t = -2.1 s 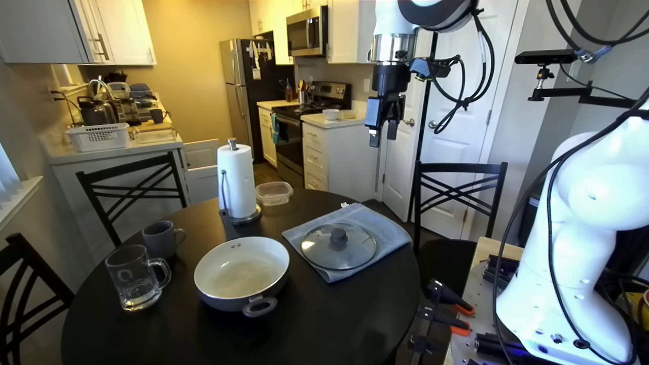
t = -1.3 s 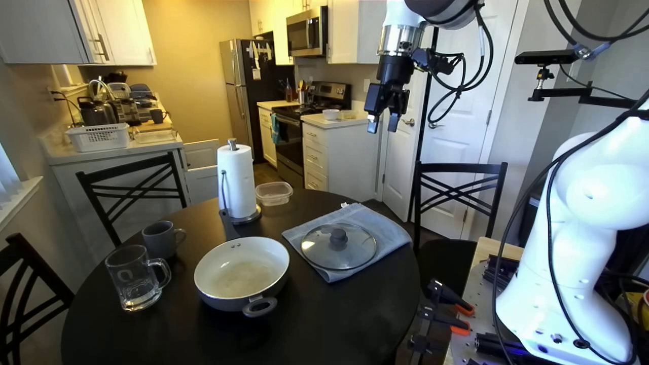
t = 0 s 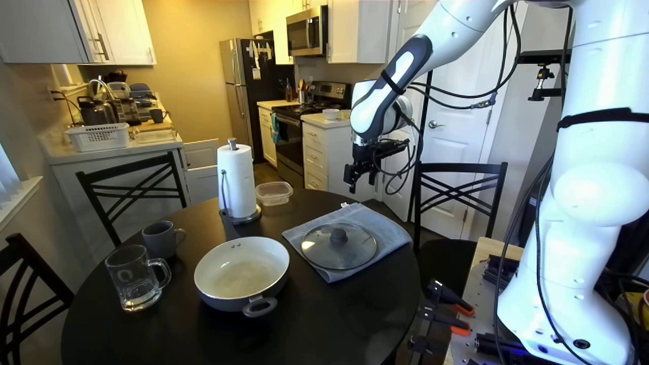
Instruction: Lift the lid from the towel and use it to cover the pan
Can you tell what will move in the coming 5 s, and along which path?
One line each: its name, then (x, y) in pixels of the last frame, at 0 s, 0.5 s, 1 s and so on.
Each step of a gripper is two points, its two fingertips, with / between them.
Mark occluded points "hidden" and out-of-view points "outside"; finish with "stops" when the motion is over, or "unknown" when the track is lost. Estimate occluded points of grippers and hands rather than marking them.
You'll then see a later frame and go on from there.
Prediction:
glass lid with grey knob: (339, 245) (339, 245) (339, 245) (339, 245) (339, 245) (339, 245) (339, 245) (339, 245) (340, 245) (338, 239) (336, 225)
gripper: (371, 185)/(353, 193) (371, 188)/(353, 196) (366, 219)/(350, 231) (362, 235)/(347, 248) (352, 238)/(337, 250) (347, 232)/(332, 244) (350, 229)/(335, 240) (348, 230)/(334, 241) (344, 234)/(334, 241) (344, 232)/(334, 239) (343, 212)/(333, 218)

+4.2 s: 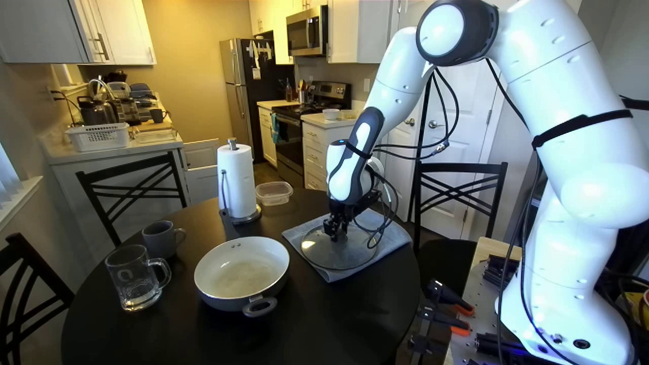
glass lid with grey knob: (340, 245) (337, 235) (334, 222) (319, 232) (293, 251) (268, 263) (254, 258) (247, 253) (239, 268) (235, 274) (234, 272)
gripper: (344, 234)/(334, 241) (343, 225)/(333, 232) (342, 210)/(332, 216) (324, 216)/(315, 225) (296, 236)/(288, 248) (271, 245)/(264, 258) (257, 239)/(249, 252) (253, 235)/(245, 247) (244, 253)/(237, 265) stops

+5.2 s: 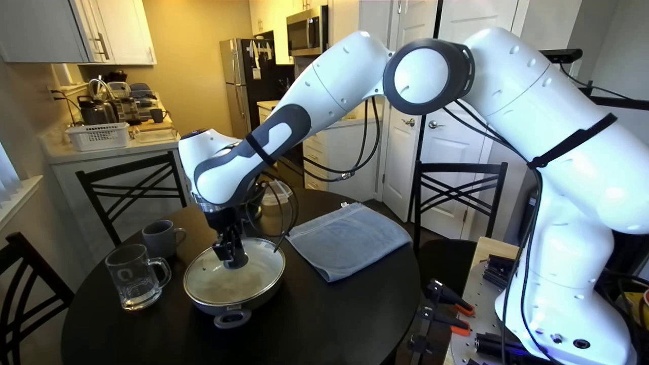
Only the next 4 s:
gripper: (240, 251)/(234, 265) (241, 247)/(235, 260) (241, 249)/(236, 262) (234, 252)/(228, 266) (230, 255)/(223, 268) (231, 254)/(223, 268) (234, 239)/(222, 259) (244, 221)/(232, 241) (254, 209)/(242, 228)

